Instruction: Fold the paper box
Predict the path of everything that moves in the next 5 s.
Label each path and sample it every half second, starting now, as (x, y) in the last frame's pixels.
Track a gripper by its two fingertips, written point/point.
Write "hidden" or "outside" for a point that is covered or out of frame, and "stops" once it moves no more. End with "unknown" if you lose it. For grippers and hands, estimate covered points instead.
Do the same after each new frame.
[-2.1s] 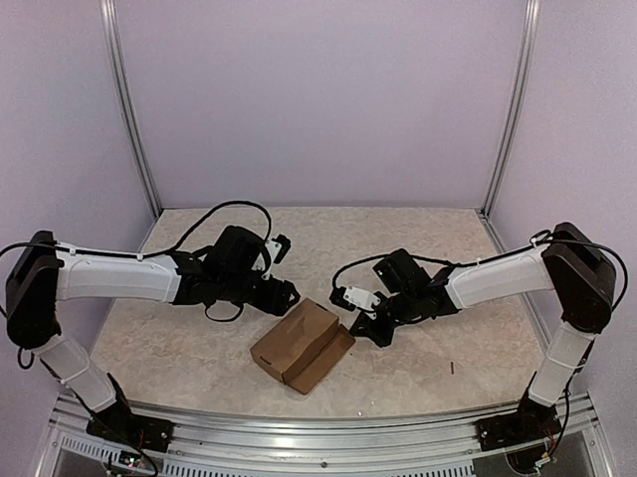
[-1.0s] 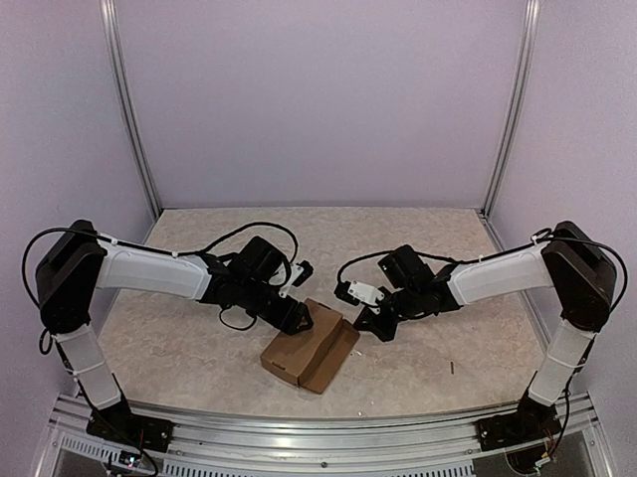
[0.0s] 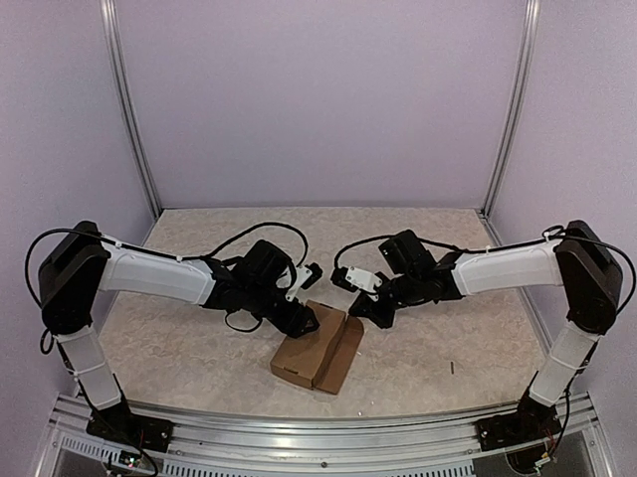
brown cardboard box: (316, 346) (315, 346) (313, 344) (309, 339) (309, 338) stops
robot's left gripper: (299, 314)/(317, 327) (294, 297)/(316, 312) (271, 327)/(292, 341) (267, 325)/(291, 338) (274, 325)/(299, 336) stops
robot's right gripper: (351, 312)/(352, 310) (359, 331)/(359, 321) (336, 343)/(337, 339) (344, 337)/(343, 323) (338, 384)/(335, 367) (329, 380)/(328, 374) (327, 376)/(327, 374) (328, 374)/(328, 373) (329, 370)/(329, 370) (324, 370)/(324, 369) (327, 365)/(327, 365)

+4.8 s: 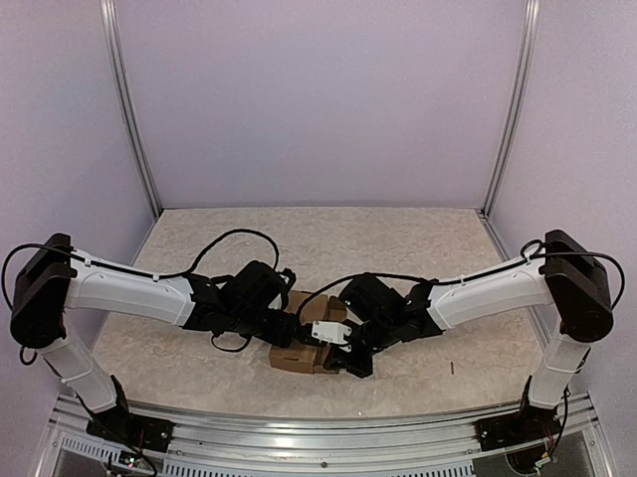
brown cardboard box: (309, 333) (309, 332) (309, 332) (310, 332) (309, 331) (309, 331) (311, 331) (323, 332) (335, 333) (345, 334) (345, 333)
robot's left gripper: (274, 322)/(299, 332) (275, 322)/(300, 332) (275, 322)/(300, 331) (275, 322)/(300, 331) (275, 321)/(300, 331) (274, 320)/(299, 329) (269, 307)/(300, 316) (309, 315)/(326, 330) (340, 285)/(354, 306) (284, 335)/(304, 355) (278, 328)/(297, 349)
robot's right gripper: (326, 365)/(326, 365) (326, 365)/(326, 364) (322, 368)/(323, 359) (323, 365)/(323, 364) (320, 364)/(320, 363) (319, 364)/(319, 362) (345, 299)/(349, 285) (393, 256)/(399, 244) (399, 283)/(403, 260) (361, 268)/(366, 255) (365, 298)/(369, 284)

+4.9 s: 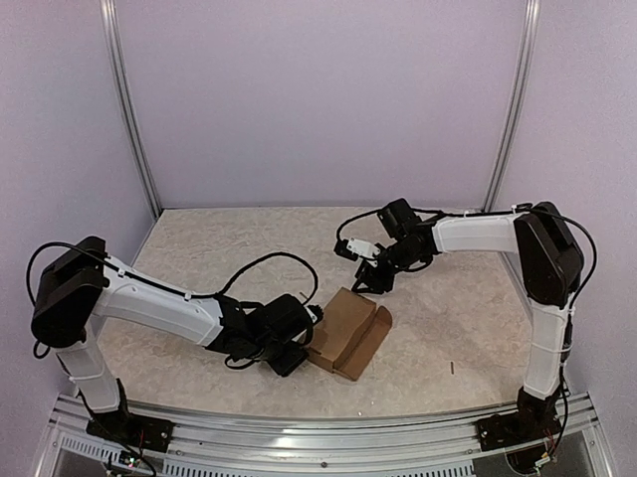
robot's left gripper: (281, 337)/(300, 358) (282, 288)/(301, 306) (269, 314)/(292, 332) (279, 319)/(304, 334) (280, 323)/(304, 338) (276, 325)/(300, 338) (271, 326)/(294, 337) (270, 329)/(292, 341) (273, 329)/(295, 342) (273, 328)/(295, 342) (268, 327)/(290, 340)
robot's right gripper: (355, 289)/(359, 276) (386, 312)/(389, 297) (369, 300)/(373, 275) (352, 312)/(354, 285) (350, 323)/(350, 292) (350, 329)/(350, 297) (350, 334)/(348, 302) (350, 335)/(350, 302) (343, 342)/(346, 303) (340, 326)/(344, 286) (338, 350)/(337, 315)

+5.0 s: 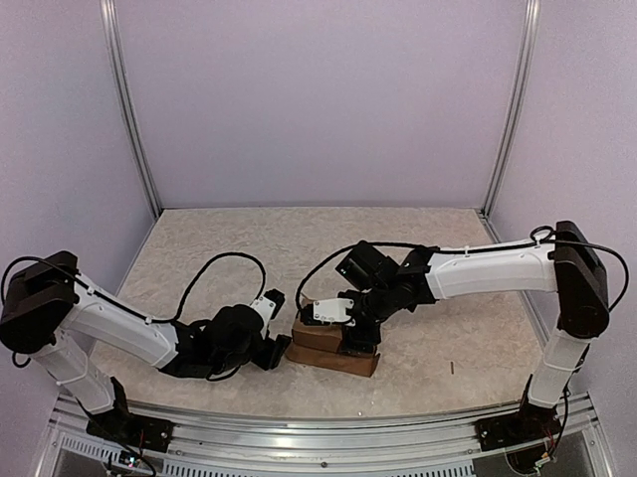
robot's left gripper: (268, 327)/(290, 340) (269, 323)/(287, 333) (273, 328)/(290, 337) (271, 325)/(288, 334) (268, 318)/(284, 328) (265, 307)/(282, 316) (255, 303)/(272, 312) (261, 310)/(278, 321) (261, 311)/(278, 322) stops
robot's right gripper: (340, 350)/(338, 317) (338, 347)/(338, 320) (338, 347)/(338, 320) (336, 345)/(336, 322) (335, 344)/(334, 322) (335, 345)/(333, 322) (335, 334)/(336, 290) (342, 332)/(348, 297) (341, 340)/(345, 307) (334, 347)/(339, 312) (326, 348)/(332, 312)

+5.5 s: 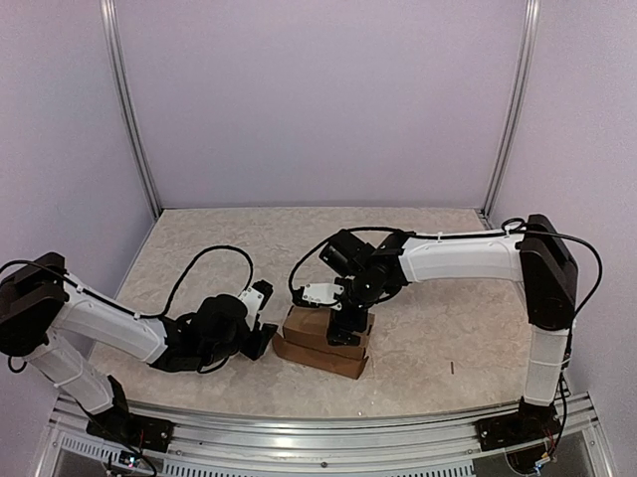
brown cardboard box: (325, 339) (331, 336) (337, 332) (339, 330) (339, 330) (339, 330) (337, 332) stops
robot's left gripper: (259, 317)/(276, 328) (290, 282)/(307, 292) (303, 306)/(318, 316) (304, 306)/(318, 315) (305, 305)/(319, 314) (305, 305)/(319, 315) (304, 304)/(318, 313) (272, 320)/(287, 331) (280, 333)/(291, 344) (284, 332)/(294, 341) (285, 331)/(291, 337)
robot's right gripper: (332, 343)/(338, 305) (341, 345)/(345, 306) (355, 339)/(361, 301) (366, 333)/(368, 296) (365, 317)/(363, 283) (363, 327)/(361, 297) (359, 331)/(359, 307) stops

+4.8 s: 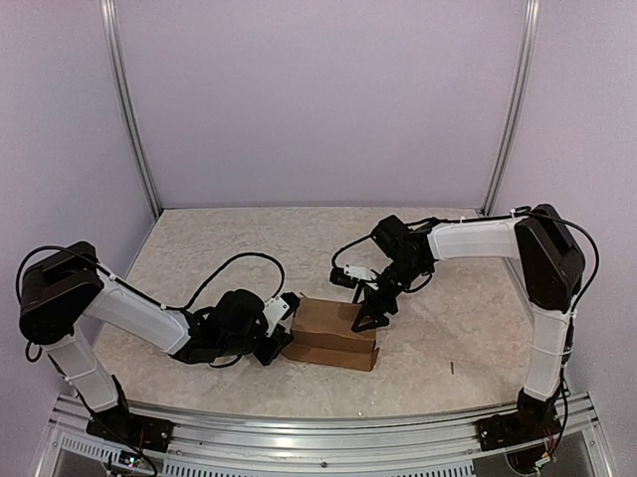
robot's left gripper: (284, 330)/(292, 338) (285, 331)/(290, 336) (287, 328)/(291, 332) (286, 308)/(286, 308) (265, 313)/(282, 321) (274, 357)/(288, 362) (287, 354)/(295, 357) (290, 327)/(295, 329) (275, 337)/(286, 342) (283, 337)/(290, 340) (293, 334)/(296, 336)
robot's right gripper: (356, 332)/(355, 310) (356, 332)/(355, 310) (356, 331)/(356, 310) (356, 334)/(354, 311) (359, 339)/(357, 314) (369, 321)/(369, 293) (396, 327)/(393, 285) (394, 355)/(377, 311) (392, 363)/(374, 326) (383, 359)/(370, 332) (377, 357)/(366, 332)

